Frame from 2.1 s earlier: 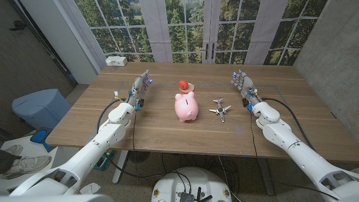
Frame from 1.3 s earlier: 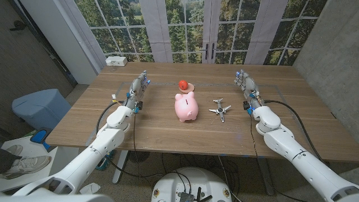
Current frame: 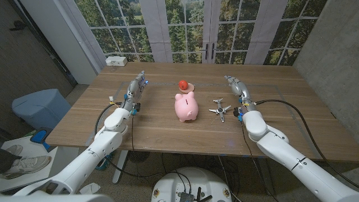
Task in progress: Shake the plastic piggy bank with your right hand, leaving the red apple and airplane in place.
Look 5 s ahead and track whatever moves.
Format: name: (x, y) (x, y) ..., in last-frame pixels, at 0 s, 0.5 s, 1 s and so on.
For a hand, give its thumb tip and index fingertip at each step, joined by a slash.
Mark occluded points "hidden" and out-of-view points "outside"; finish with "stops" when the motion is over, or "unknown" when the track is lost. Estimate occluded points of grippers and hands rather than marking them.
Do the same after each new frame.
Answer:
left robot hand: (142, 76)/(143, 71) (142, 77)/(142, 71) (141, 77)/(142, 72) (140, 77)/(141, 72) (139, 77)/(140, 72) (138, 77)/(138, 72) (136, 78)/(137, 72) (134, 78)/(135, 72) (132, 78)/(133, 72) (130, 78)/(131, 73) (128, 79)/(129, 73)
right robot hand: (229, 84)/(225, 76) (223, 85)/(224, 79) (216, 86)/(222, 81) (209, 88)/(220, 84) (202, 91)/(215, 86) (195, 94)/(210, 88) (188, 97)/(206, 90) (181, 100)/(200, 92) (175, 103)/(194, 94) (173, 107)/(190, 95) (174, 108)/(188, 93)

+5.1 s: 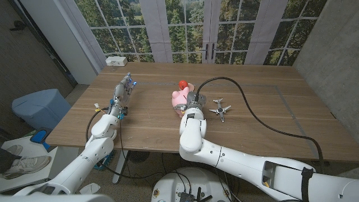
pink plastic piggy bank: (183, 102) (183, 101) (184, 100) (185, 100) (186, 93) (192, 88) (199, 83) (205, 80) (213, 76) (227, 70) (236, 68)
right robot hand: (174, 108)/(187, 93) (174, 107)/(188, 91) (175, 107)/(190, 90) (176, 106)/(193, 90) (176, 100)/(197, 84) (181, 94)/(205, 80) (188, 88)/(212, 78) (196, 82)/(219, 77) (205, 76)/(228, 75) (218, 70)/(242, 74) (228, 67)/(251, 74)

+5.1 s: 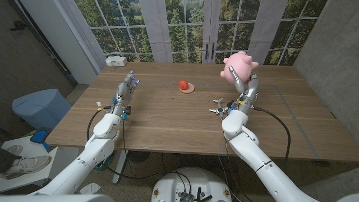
pink plastic piggy bank: (238, 68) (230, 71) (222, 75) (216, 77) (219, 75) (227, 71) (236, 69) (234, 69) (224, 75) (222, 76) (230, 71)
right robot hand: (230, 67)/(253, 74) (222, 70)/(245, 74) (214, 74)/(237, 74) (208, 76)/(231, 74) (212, 74)/(234, 74) (219, 71)/(242, 73) (228, 68)/(251, 73) (226, 69)/(250, 73) (217, 74)/(239, 75) (214, 76)/(237, 75) (222, 71)/(245, 73)

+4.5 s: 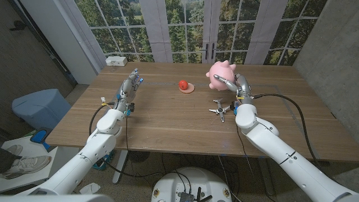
pink plastic piggy bank: (222, 76) (230, 71) (238, 68) (240, 68) (231, 73) (223, 77) (227, 74) (232, 71) (236, 70) (237, 70) (225, 73)
right robot hand: (214, 76)/(237, 75) (222, 71)/(245, 73) (230, 67)/(254, 73) (231, 68)/(255, 73) (223, 72)/(246, 75) (216, 76)/(238, 76) (220, 73)/(243, 75) (224, 70)/(247, 74) (228, 69)/(251, 74) (229, 69)/(252, 74) (218, 72)/(241, 74)

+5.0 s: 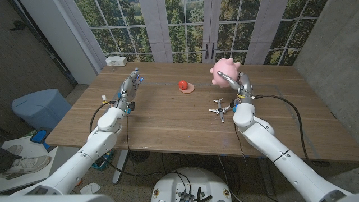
pink plastic piggy bank: (225, 73) (218, 79) (219, 79) (230, 70) (231, 70) (232, 70) (225, 75) (218, 81) (221, 79) (228, 73) (235, 69)
right robot hand: (218, 72)/(241, 74) (211, 77)/(233, 77) (212, 77)/(234, 76) (222, 69)/(245, 72) (223, 69)/(246, 73) (224, 69)/(247, 73) (218, 73)/(240, 75) (212, 79)/(233, 78) (214, 77)/(236, 77) (220, 72)/(243, 74) (227, 68)/(251, 73)

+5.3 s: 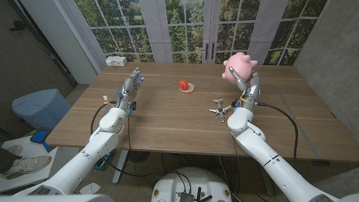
pink plastic piggy bank: (238, 68) (233, 69) (223, 75) (217, 81) (222, 77) (235, 68) (239, 68) (237, 68) (228, 69) (221, 73) (217, 75)
right robot hand: (230, 67)/(254, 72) (225, 69)/(248, 71) (216, 74)/(238, 73) (210, 80)/(231, 77) (215, 76)/(237, 75) (227, 68)/(251, 71) (231, 67)/(255, 72) (229, 67)/(252, 71) (220, 70)/(244, 70) (213, 74)/(236, 71) (210, 77)/(232, 72)

